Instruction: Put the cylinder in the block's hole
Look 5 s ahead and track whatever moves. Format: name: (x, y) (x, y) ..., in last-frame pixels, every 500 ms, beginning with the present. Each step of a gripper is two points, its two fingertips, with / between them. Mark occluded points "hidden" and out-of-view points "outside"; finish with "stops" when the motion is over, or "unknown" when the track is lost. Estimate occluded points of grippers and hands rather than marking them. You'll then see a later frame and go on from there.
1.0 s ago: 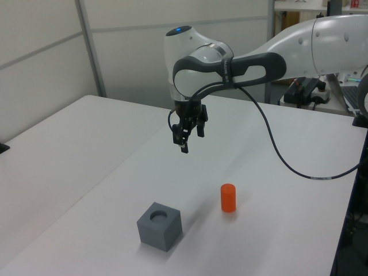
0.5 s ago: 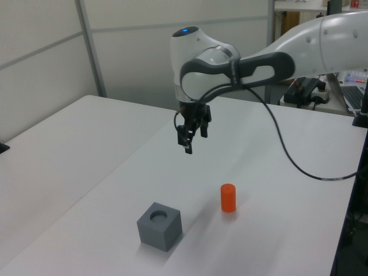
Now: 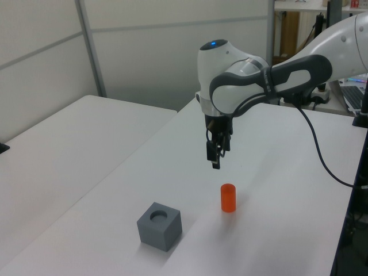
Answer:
orange cylinder: (228, 198) (228, 198) (228, 197) (227, 195) (200, 175) (172, 177) (161, 200) (156, 208) stops
gripper: (226, 151)/(217, 167) (233, 162)/(225, 179) (235, 179)/(229, 197) (231, 185)/(228, 195) (205, 165)/(200, 175) (179, 166)/(171, 175) (168, 191)/(159, 201) (163, 198)/(153, 208) (163, 198)/(154, 208) (165, 197)/(156, 208) (165, 170)/(147, 187)

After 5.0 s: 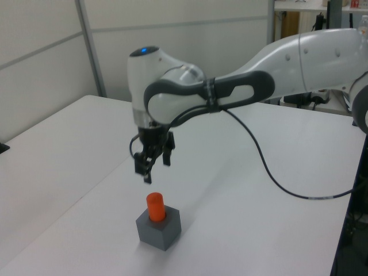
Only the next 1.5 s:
gripper: (166, 167)/(148, 184) (190, 134)/(176, 150) (197, 130)/(182, 145) (199, 128)/(184, 143)

